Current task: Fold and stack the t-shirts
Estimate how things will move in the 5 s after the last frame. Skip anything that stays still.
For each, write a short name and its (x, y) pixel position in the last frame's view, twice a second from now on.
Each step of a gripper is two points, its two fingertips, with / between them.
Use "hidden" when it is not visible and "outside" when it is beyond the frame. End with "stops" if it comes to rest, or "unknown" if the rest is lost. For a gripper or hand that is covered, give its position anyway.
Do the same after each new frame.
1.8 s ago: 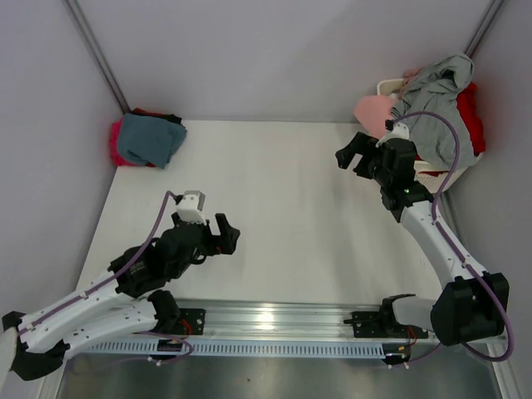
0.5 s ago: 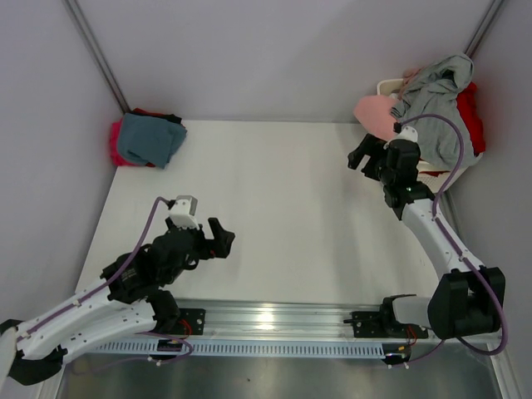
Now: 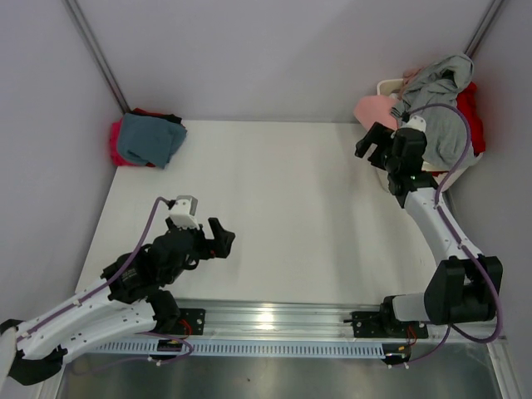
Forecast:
salmon pink t-shirt: (377, 116) (377, 116) (377, 116) (378, 117) (373, 118) (343, 130) (301, 153) (286, 169) (291, 180) (300, 184) (300, 184)
robot's right gripper: (359, 144)/(384, 154) (371, 126)/(395, 137) (375, 135)/(397, 146) (389, 141)/(389, 141) (383, 130)/(383, 130) (344, 84)/(344, 84) (324, 115)/(324, 115) (261, 151)/(261, 151) (300, 151)/(330, 146) (304, 150)/(334, 145) (337, 161)/(357, 163)

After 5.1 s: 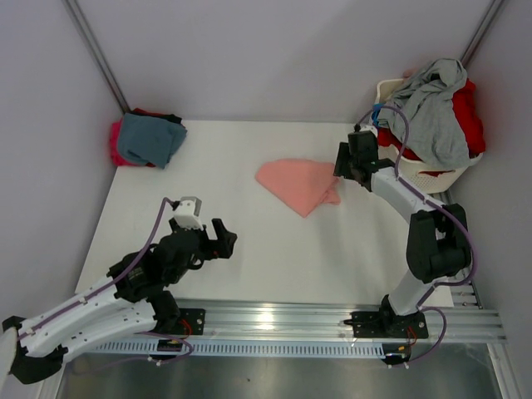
salmon pink t-shirt: (300, 184) (300, 184) (300, 184) (300, 184) (300, 183) (301, 181) (302, 180) (302, 180) (300, 175) (277, 128) (236, 146)
robot's left gripper: (207, 233)/(235, 234) (213, 233)/(241, 234) (240, 227)/(267, 226) (270, 217)/(294, 218) (268, 204)/(290, 201) (272, 200)/(294, 198) (274, 197)/(295, 194) (274, 197)/(295, 195) (273, 195)/(294, 194) (264, 188)/(286, 186) (256, 194)/(278, 191)
robot's right gripper: (339, 170)/(356, 173) (340, 185)/(352, 190) (340, 189)/(347, 193) (342, 182)/(348, 185) (337, 173)/(342, 177) (335, 170)/(337, 172) (333, 170)/(338, 175) (331, 178)/(331, 178) (325, 162)/(325, 162) (249, 98)/(249, 98) (296, 74)/(296, 74)

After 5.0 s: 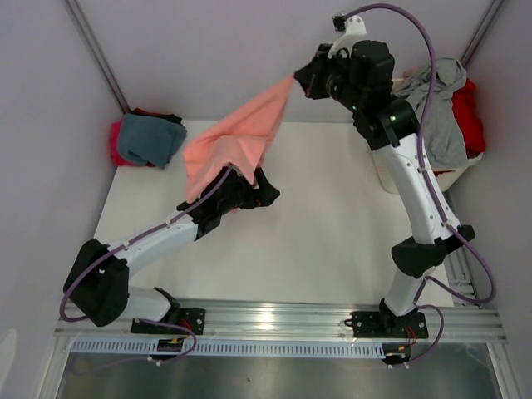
salmon pink t-shirt: (235, 145) (268, 166) (294, 182) (299, 187) (301, 190) (301, 191) (300, 191) (299, 192) (298, 193) (292, 194) (281, 193)
robot's left gripper: (256, 194)/(278, 191) (256, 195)/(278, 193) (257, 196)/(279, 194) (269, 198)/(292, 195) (276, 200)/(292, 201) (271, 202)/(277, 203) (270, 212)/(283, 213) (278, 208)/(291, 209) (281, 208)/(284, 208) (272, 207)/(272, 207) (223, 176)/(223, 176)
robot's right gripper: (296, 75)/(296, 75) (298, 113)/(298, 113) (298, 108)/(298, 108) (308, 120)/(308, 120) (312, 125)/(312, 125) (311, 128)/(311, 128) (310, 131)/(310, 131) (311, 133)/(311, 133) (314, 136)/(314, 136) (316, 140)/(316, 140) (352, 129)/(352, 129)

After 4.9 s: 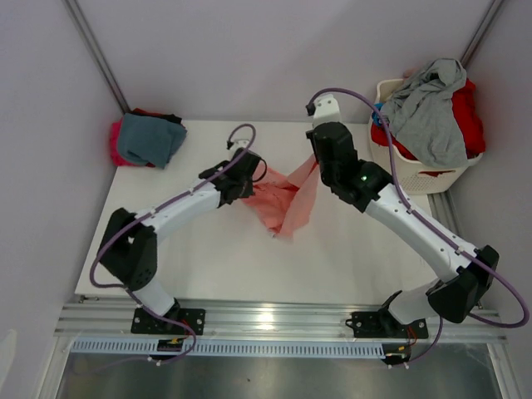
salmon pink t-shirt: (282, 198) (281, 182) (310, 195) (353, 223) stops
robot's left gripper: (243, 189)/(243, 189) (187, 168)/(187, 168) (138, 173)/(138, 173) (132, 194)/(132, 194) (208, 211)/(218, 210) (276, 239)/(287, 242) (318, 262)/(326, 266) (319, 266)/(328, 271) (311, 265)/(320, 270) (314, 261)/(323, 266) (315, 253)/(320, 255)
robot's right gripper: (330, 137)/(330, 137) (384, 112)/(384, 112) (416, 102)/(416, 102) (418, 106)/(418, 106) (399, 118)/(399, 118) (383, 133)/(383, 133) (381, 146)/(381, 146) stops

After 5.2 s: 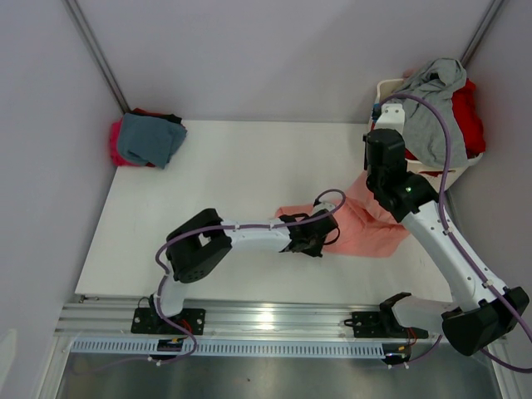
salmon pink t-shirt: (355, 222) (350, 219) (326, 216) (274, 191) (351, 207) (384, 214) (380, 215) stops
robot's left gripper: (315, 250)/(315, 250) (301, 245)/(301, 245) (249, 181)/(249, 181) (150, 162)/(150, 162) (122, 169)/(123, 169) (164, 181)/(176, 181) (261, 203)/(277, 208) (315, 193)/(331, 199) (308, 211)/(323, 217) (312, 207)/(323, 212) (307, 210)/(315, 213)
robot's right gripper: (382, 149)/(382, 149) (379, 150)/(379, 150) (398, 138)/(398, 138) (423, 132)/(423, 132) (452, 118)/(452, 118) (439, 115)/(439, 115) (427, 120)/(427, 120) (419, 131)/(419, 131) stops

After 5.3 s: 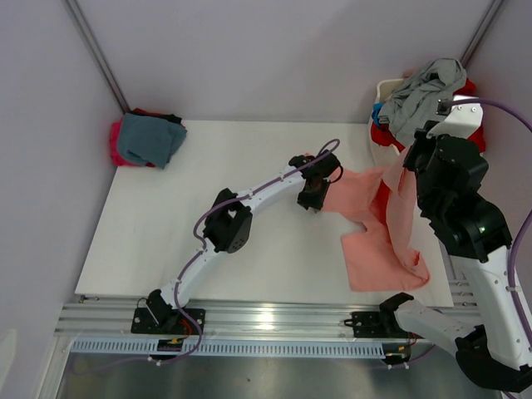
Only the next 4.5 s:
salmon pink t-shirt: (378, 218) (379, 217) (379, 217) (380, 216) (380, 216) (381, 216) (378, 219) (374, 224) (372, 225) (370, 227)
robot's left gripper: (308, 209)/(316, 212) (314, 210)/(314, 210) (312, 212)/(320, 212) (314, 208)/(316, 208) (311, 212)/(322, 208) (317, 212)/(317, 212) (310, 217)/(310, 217) (276, 197)/(276, 197) (248, 198)/(252, 199) (238, 202)/(246, 203)
robot's right gripper: (421, 135)/(421, 135) (426, 135)/(426, 135) (425, 134)/(425, 134) (428, 131)/(428, 131) (428, 131)/(428, 131) (432, 128)/(432, 128) (427, 137)/(427, 137) (384, 178)/(384, 178) (356, 181)/(378, 183) (331, 187)/(352, 187)

